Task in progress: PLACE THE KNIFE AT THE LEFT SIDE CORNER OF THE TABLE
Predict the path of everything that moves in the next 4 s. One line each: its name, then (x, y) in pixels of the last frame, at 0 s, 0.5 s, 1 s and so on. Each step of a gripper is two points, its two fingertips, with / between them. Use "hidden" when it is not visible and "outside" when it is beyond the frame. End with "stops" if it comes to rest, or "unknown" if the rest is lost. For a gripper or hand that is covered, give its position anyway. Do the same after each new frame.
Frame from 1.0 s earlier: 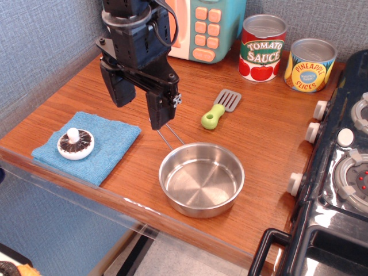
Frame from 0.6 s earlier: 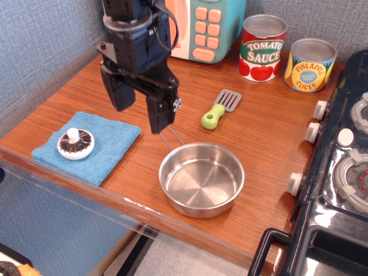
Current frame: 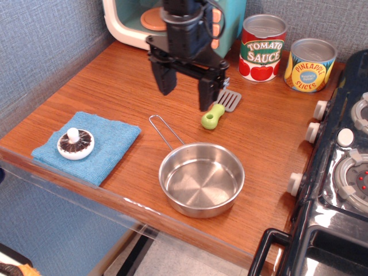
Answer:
green-handled toy spatula: (221, 109) (221, 109) (221, 109) (218, 91) (216, 73) (141, 55) (108, 71) (107, 76) (106, 82)
black robot gripper: (168, 92)/(205, 109) (182, 105)/(217, 120) (197, 118)/(229, 131) (200, 99)/(225, 108) (204, 79)/(220, 85) (130, 60)/(145, 65) (95, 78)/(110, 83) (92, 70)/(113, 78) (88, 63)/(116, 73)

